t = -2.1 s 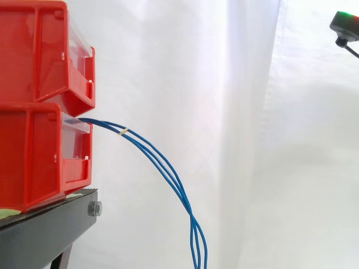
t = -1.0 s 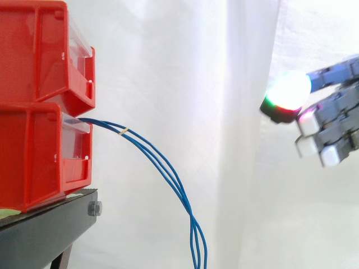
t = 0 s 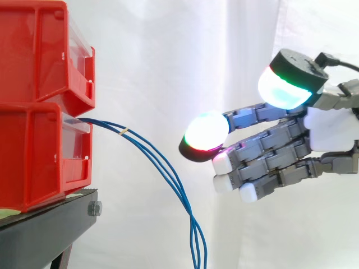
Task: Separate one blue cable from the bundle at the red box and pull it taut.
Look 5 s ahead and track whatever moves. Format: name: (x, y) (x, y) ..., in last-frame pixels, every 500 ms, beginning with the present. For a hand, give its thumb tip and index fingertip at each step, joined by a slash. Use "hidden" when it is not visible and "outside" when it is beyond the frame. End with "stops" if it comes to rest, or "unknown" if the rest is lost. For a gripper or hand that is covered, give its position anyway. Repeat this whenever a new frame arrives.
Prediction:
blue cable with tape marker: (164, 171) (164, 171) (164, 171) (164, 171) (171, 169) (179, 165) (189, 162) (196, 160) stops
plain blue cable: (170, 166) (170, 166) (170, 166) (170, 166) (177, 164) (184, 161) (193, 155) (201, 149) (204, 145) stops
plain blue cable: (167, 170) (167, 170) (167, 170) (167, 170) (173, 168) (182, 163) (190, 155) (196, 148) (199, 142) stops
five-fingered robot hand: (271, 96)/(201, 123) (240, 155)/(178, 177) (220, 148)/(161, 178) (200, 140)/(143, 179) (191, 127)/(139, 164) (184, 130)/(144, 152) (178, 125)/(146, 141) (175, 120)/(149, 132) (176, 116)/(152, 128) (178, 118)/(156, 128) (185, 124)/(157, 128)

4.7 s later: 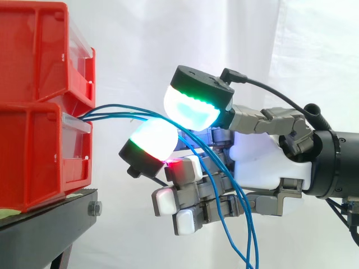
blue cable with tape marker: (197, 157) (199, 159) (204, 157) (200, 158) (200, 161) (199, 162) (198, 161) (198, 159) (197, 158) stops
plain blue cable: (201, 143) (203, 145) (205, 143) (196, 149) (197, 152) (194, 154) (197, 168) (192, 172) (186, 174) (179, 176) (175, 179)
plain blue cable: (198, 142) (198, 142) (201, 141) (195, 147) (195, 151) (193, 153) (161, 167) (145, 172) (134, 176) (123, 179) (119, 180)
five-fingered robot hand: (179, 119)/(157, 128) (189, 127)/(158, 128) (181, 94)/(157, 129) (183, 129)/(163, 134) (183, 114)/(160, 137) (177, 134)/(162, 142) (186, 153)/(163, 141) (186, 158)/(160, 137) (184, 159)/(157, 132) (181, 160)/(153, 127) (177, 145)/(149, 128)

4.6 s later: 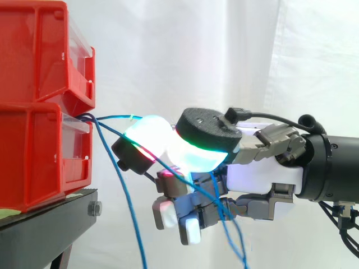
blue cable with tape marker: (196, 156) (196, 156) (196, 155) (194, 155) (191, 158) (190, 161) (192, 161) (197, 160) (201, 160) (202, 159) (203, 158)
plain blue cable: (178, 176) (174, 180) (171, 183) (168, 186) (159, 186) (153, 186) stops
five-fingered robot hand: (181, 160)/(153, 126) (176, 141)/(148, 129) (172, 122)/(143, 132) (168, 108)/(139, 136) (170, 111)/(140, 139) (169, 118)/(140, 146) (169, 121)/(140, 148) (170, 120)/(140, 144) (170, 120)/(141, 141) (170, 124)/(145, 140) (170, 129)/(148, 140)

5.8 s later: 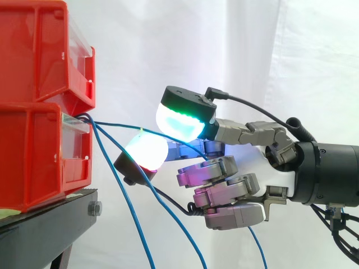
blue cable with tape marker: (203, 157) (203, 157) (204, 156) (203, 155) (203, 155) (208, 161) (207, 165) (207, 163) (207, 155) stops
five-fingered robot hand: (171, 132)/(150, 141) (172, 130)/(150, 138) (174, 131)/(151, 135) (176, 134)/(151, 135) (175, 138)/(153, 136) (176, 138)/(155, 137) (178, 140)/(157, 139) (181, 136)/(162, 140) (184, 129)/(168, 139) (186, 132)/(169, 139) (185, 135)/(169, 140)

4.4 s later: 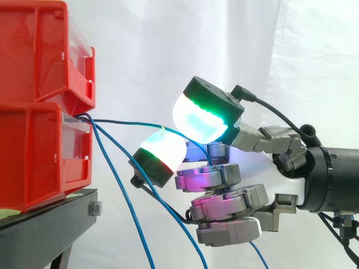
blue cable with tape marker: (207, 155) (205, 153) (204, 153) (206, 155) (207, 157) (207, 163) (219, 170) (232, 174) (241, 170) (240, 168) (240, 165)
plain blue cable: (151, 186) (151, 186) (151, 186) (151, 186) (152, 186) (152, 186) (151, 185) (142, 186) (131, 188) stops
plain blue cable: (118, 180) (118, 180) (118, 180) (118, 180) (119, 180) (119, 180) (116, 180) (102, 181) (91, 184) stops
five-fingered robot hand: (186, 131)/(169, 139) (186, 135)/(169, 140) (185, 137)/(169, 141) (186, 138)/(170, 141) (188, 142)/(172, 144) (201, 154)/(185, 157) (240, 174)/(224, 177) (273, 184)/(257, 186) (283, 180)/(267, 182) (280, 177)/(264, 179) (278, 174)/(260, 175)

